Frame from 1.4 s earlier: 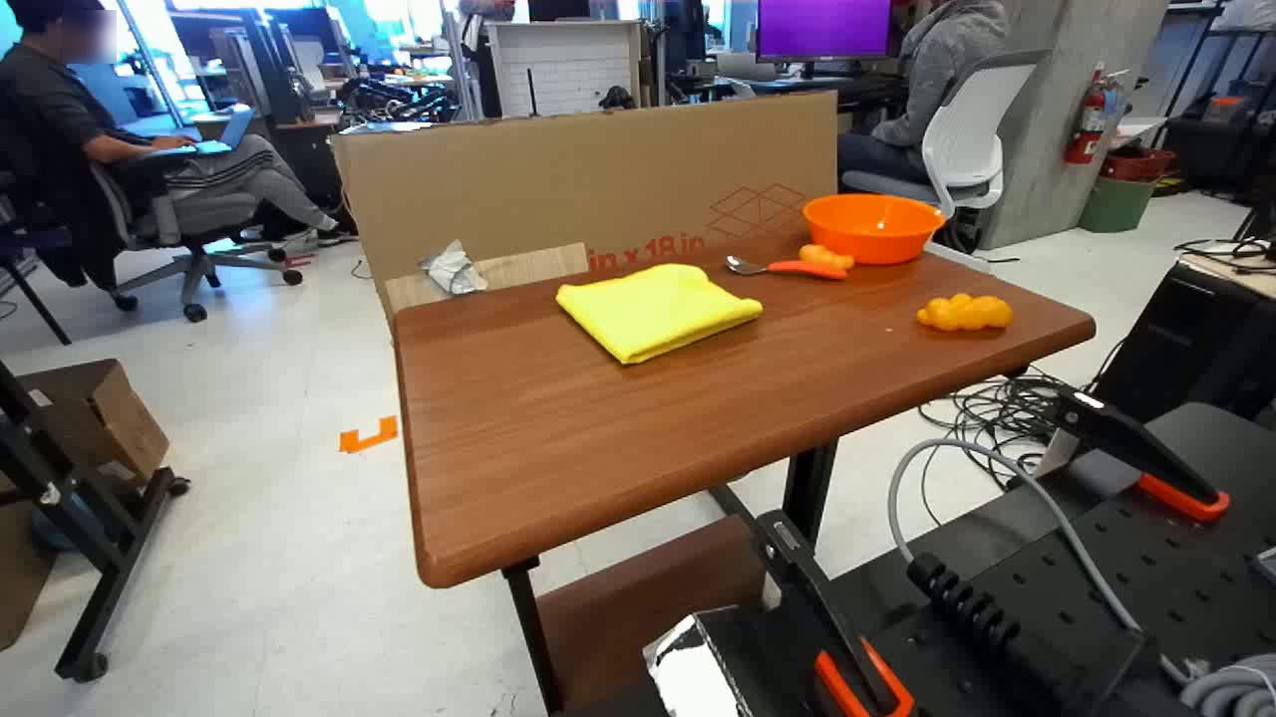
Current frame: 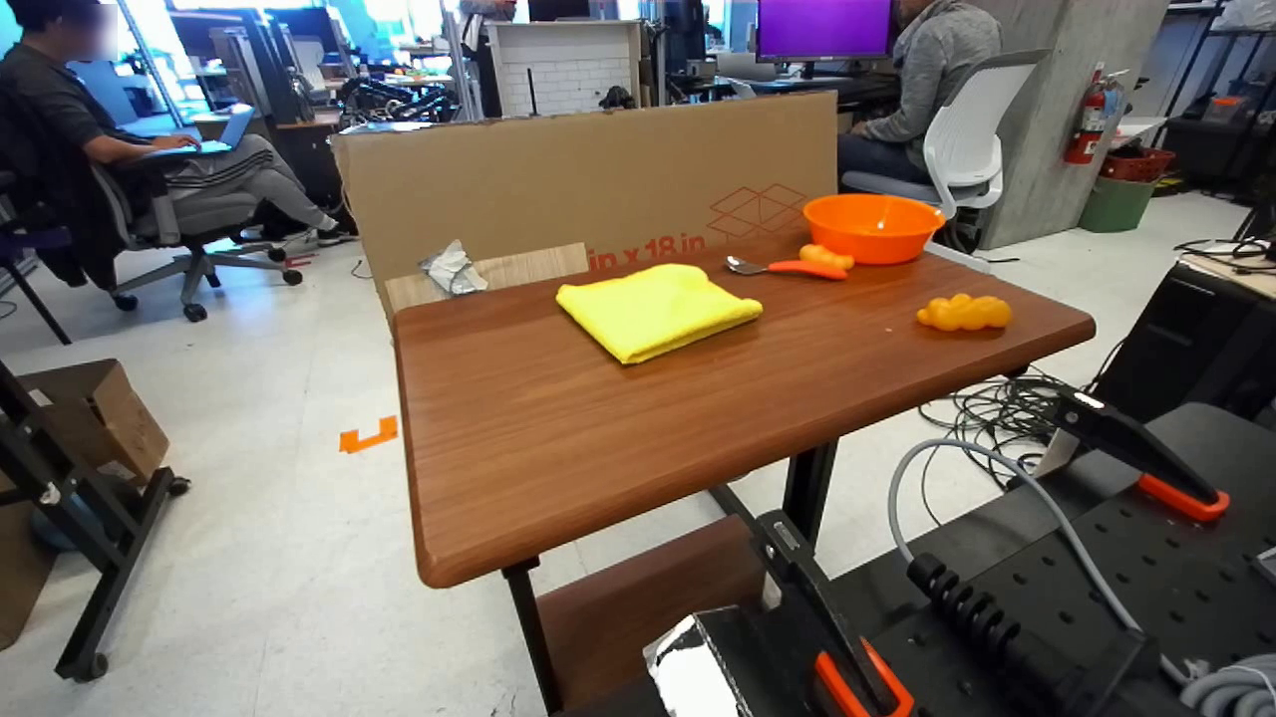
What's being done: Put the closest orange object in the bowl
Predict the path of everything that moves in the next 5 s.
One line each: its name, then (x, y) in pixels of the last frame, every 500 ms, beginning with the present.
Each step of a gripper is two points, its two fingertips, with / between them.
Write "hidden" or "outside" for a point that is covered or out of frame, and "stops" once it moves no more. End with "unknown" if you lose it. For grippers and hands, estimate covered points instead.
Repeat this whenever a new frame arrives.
orange toy grapes: (965, 313) (965, 313) (965, 313) (965, 313) (965, 313) (965, 313) (963, 313) (959, 314) (945, 291) (942, 199) (949, 74)
gripper: outside (1254, 22)/outside (1189, 95)/(1046, 62) (1133, 197)/(1006, 169) (1086, 250)/(975, 219) (1056, 300)/(953, 270) (1036, 338)/(938, 309) (990, 331)/(939, 315) (971, 323)/(926, 308) (967, 222)/(923, 206) (974, 100)/(932, 85)

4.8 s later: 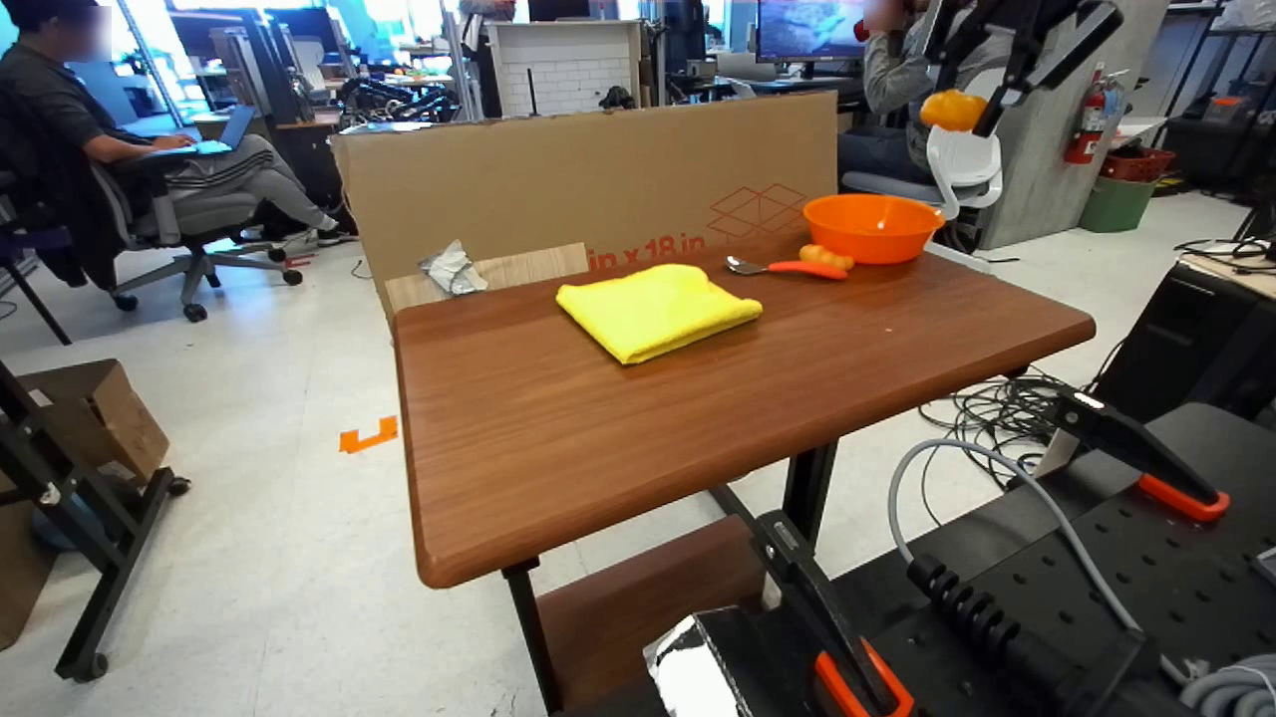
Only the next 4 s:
orange toy grapes: (953, 112) (930, 69) (894, 93) (870, 143) (853, 199) (857, 217) stops
gripper: (980, 134)/(935, 119) (956, 86)/(918, 71) (916, 113)/(886, 100) (884, 165)/(859, 151) (873, 215)/(851, 201) (876, 238)/(853, 223) (887, 229)/(844, 203) (880, 207)/(834, 180) (904, 128)/(847, 99)

